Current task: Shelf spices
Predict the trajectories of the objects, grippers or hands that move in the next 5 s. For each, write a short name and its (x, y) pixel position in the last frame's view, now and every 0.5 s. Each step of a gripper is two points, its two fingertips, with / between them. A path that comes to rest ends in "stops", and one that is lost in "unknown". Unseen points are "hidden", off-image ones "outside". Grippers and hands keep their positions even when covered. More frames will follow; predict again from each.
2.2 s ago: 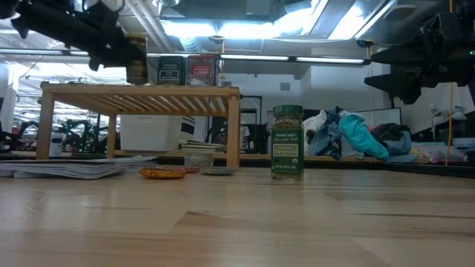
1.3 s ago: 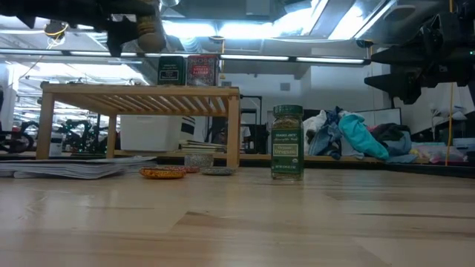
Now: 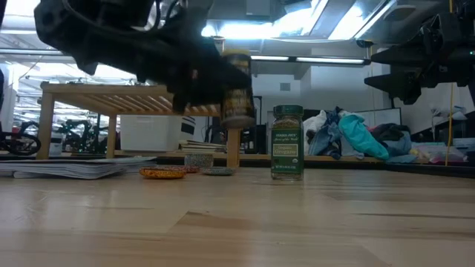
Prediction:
yellow-lidded seasoning jar: (237, 88) (241, 113) (244, 126) (247, 138) stops
robot's left gripper: (241, 94)/(249, 82) (245, 119)/(254, 109) (252, 143)/(262, 137) (248, 150)/(266, 140) (253, 137)/(275, 123) (241, 99)/(260, 87) (202, 50)/(217, 37) (152, 38)/(168, 31) (142, 58)/(156, 57) (155, 70)/(163, 65) (171, 85)/(177, 77)

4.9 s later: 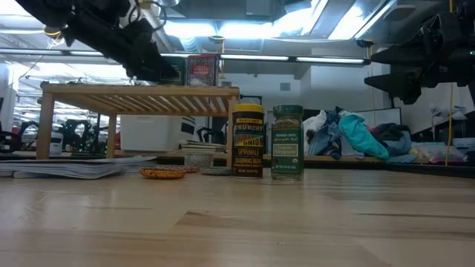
green black pepper tin: (171, 73) (171, 73) (167, 61) (157, 33) (162, 22) (195, 37) (229, 53) (252, 96) (251, 133) (257, 147) (258, 148)
robot's left gripper: (168, 81)/(175, 74) (175, 84)/(180, 77) (176, 72)/(178, 69) (161, 32)/(161, 27) (164, 16)/(163, 9) (197, 23)/(197, 14) (237, 52)/(240, 43) (261, 95)/(265, 88) (260, 137)/(264, 131) (267, 149)/(272, 142) (266, 153)/(275, 141)

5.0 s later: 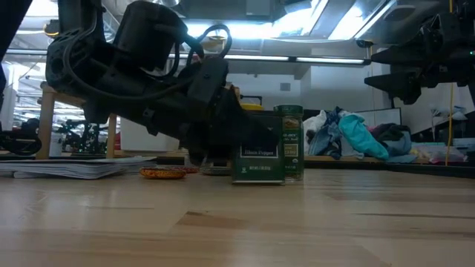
red smoked paprika tin: (203, 72) hidden hidden hidden (203, 72) (203, 72) (203, 72) (203, 72) (202, 72) (201, 68) (205, 50)
robot's left gripper: (266, 153)/(275, 141) (270, 141)/(284, 117) (275, 91)/(286, 60) (260, 12)/outside outside (187, 17)/(194, 11) (145, 33)/(152, 31) (116, 30)/(121, 25) (114, 33)/(118, 27) stops
robot's right gripper: (374, 55)/(369, 78) (374, 56)/(369, 78) (374, 56)/(369, 78) (374, 55)/(369, 77) (382, 9)/(370, 40) (319, 4)/(320, 24) (238, 34)/(247, 46) (219, 49)/(228, 64) (205, 49)/(213, 64) (202, 54)/(207, 63) (201, 30)/(204, 42)

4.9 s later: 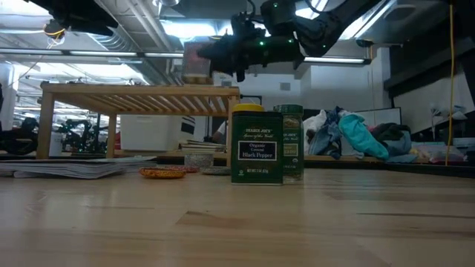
red smoked paprika tin: (198, 63) (226, 21) (270, 31) (315, 40) (328, 86) (334, 117) (328, 138) (324, 147) (331, 150) (338, 149) (337, 149)
robot's left gripper: (114, 35)/(118, 29) (95, 35)/(98, 25) (88, 27)/(84, 12) stops
robot's right gripper: (200, 43)/(204, 53) outside/(229, 9) outside (314, 14)/(313, 28) (327, 68)/(327, 81) (331, 99)/(333, 109) (322, 131)/(325, 137) (326, 145)/(328, 152) (339, 156)/(338, 165) (347, 160)/(345, 171) (342, 160)/(342, 170)

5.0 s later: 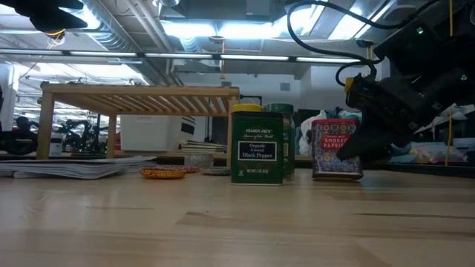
red smoked paprika tin: (337, 149) (331, 151) (329, 152) stops
robot's right gripper: (342, 160)/(342, 170) (333, 159)/(338, 164) (328, 153)/(332, 159) (329, 156)/(335, 160) (330, 157)/(335, 160) (329, 156)/(336, 157) (326, 152)/(332, 154) (330, 156)/(335, 161) (327, 155)/(337, 156) (326, 117)/(334, 126) (319, 73)/(323, 96)

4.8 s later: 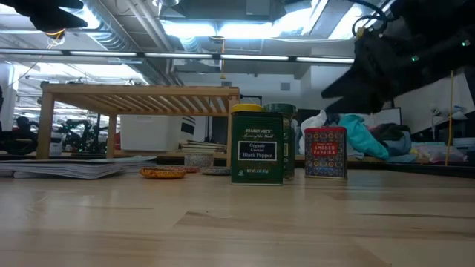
green-lidded oregano jar: (279, 142) (279, 142) (279, 142) (279, 142) (280, 143) (281, 143) (290, 126) (277, 81) (250, 49) (210, 38) (179, 53)
robot's right gripper: (323, 89)/(329, 105) (303, 70)/(308, 92) (273, 98)/(280, 118) (267, 107)/(276, 124) (270, 116)/(280, 128) (273, 120)/(279, 126) (285, 105)/(290, 111) (276, 66)/(282, 70) (254, 8)/(259, 14) (211, 14)/(214, 20) (178, 24)/(181, 31)

